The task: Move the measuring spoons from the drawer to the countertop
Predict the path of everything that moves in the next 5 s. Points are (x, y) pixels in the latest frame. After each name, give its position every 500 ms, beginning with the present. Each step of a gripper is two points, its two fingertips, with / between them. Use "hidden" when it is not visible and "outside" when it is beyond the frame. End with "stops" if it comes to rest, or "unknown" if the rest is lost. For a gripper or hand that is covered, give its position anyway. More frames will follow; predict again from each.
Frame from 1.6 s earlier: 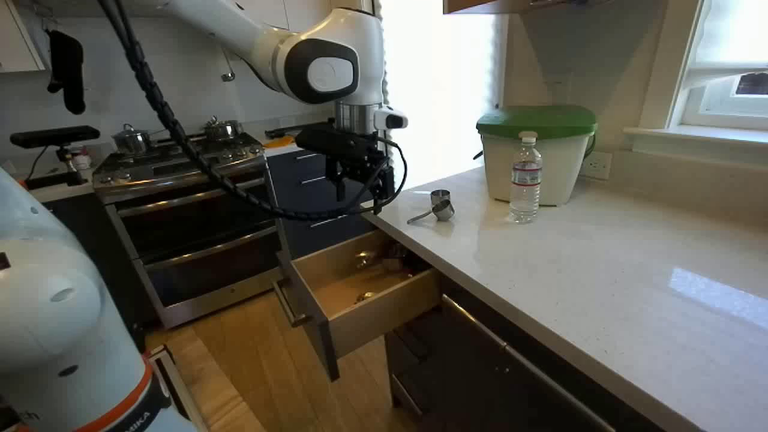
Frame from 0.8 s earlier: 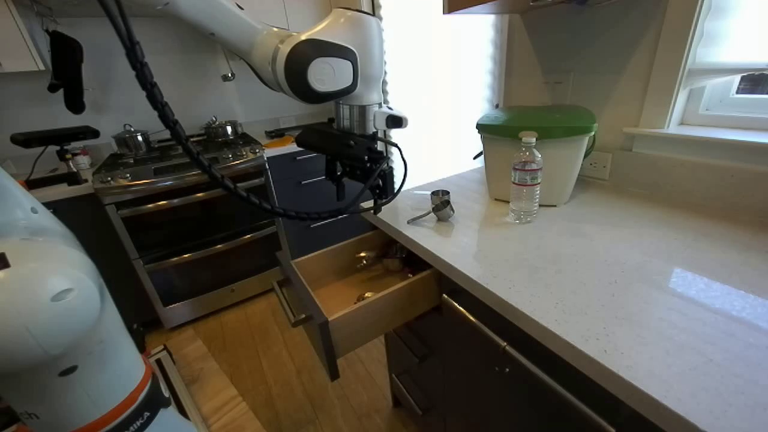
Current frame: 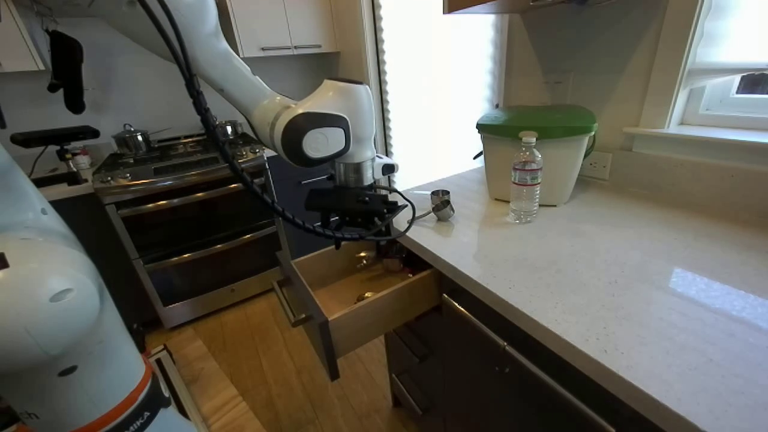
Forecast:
metal measuring spoons: (367, 299) (367, 299) (367, 299) (367, 299) (368, 299) (370, 300) (382, 290) (388, 280) (395, 266) (405, 237) (406, 215)
gripper: (378, 252)/(340, 249) (376, 261)/(339, 260) (377, 266)/(340, 265) (383, 285)/(349, 285) (378, 296)/(366, 297) (375, 296)/(373, 296) (381, 284)/(380, 284) (384, 270)/(383, 270) (389, 247)/(389, 247) (398, 211)/(397, 211) (405, 182)/(404, 182)

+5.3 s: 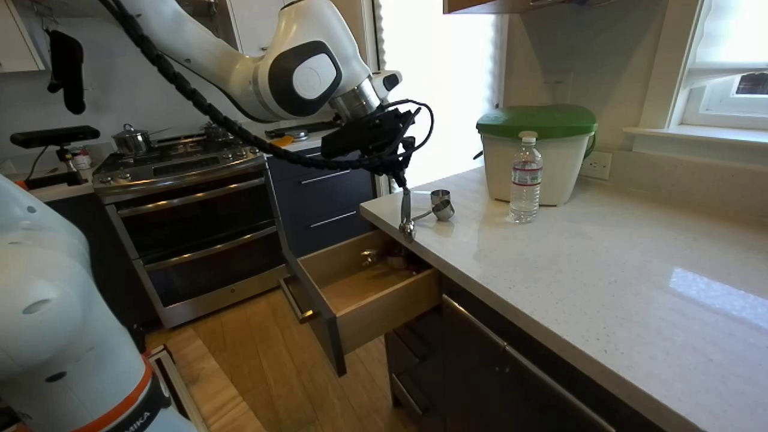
metal measuring spoons: (406, 212) (420, 196) (460, 189) (480, 193) (481, 196) (491, 203) (502, 211) (507, 218) (511, 226) (516, 231) (516, 232)
gripper: (404, 184)/(403, 184) (419, 163)/(418, 164) (458, 155)/(457, 155) (479, 165)/(478, 165) (479, 168)/(478, 168) (499, 175)/(498, 175) (512, 193)/(511, 193) (521, 215)/(520, 215) (527, 231)/(523, 231) (538, 232)/(509, 233) (501, 241)/(458, 236)

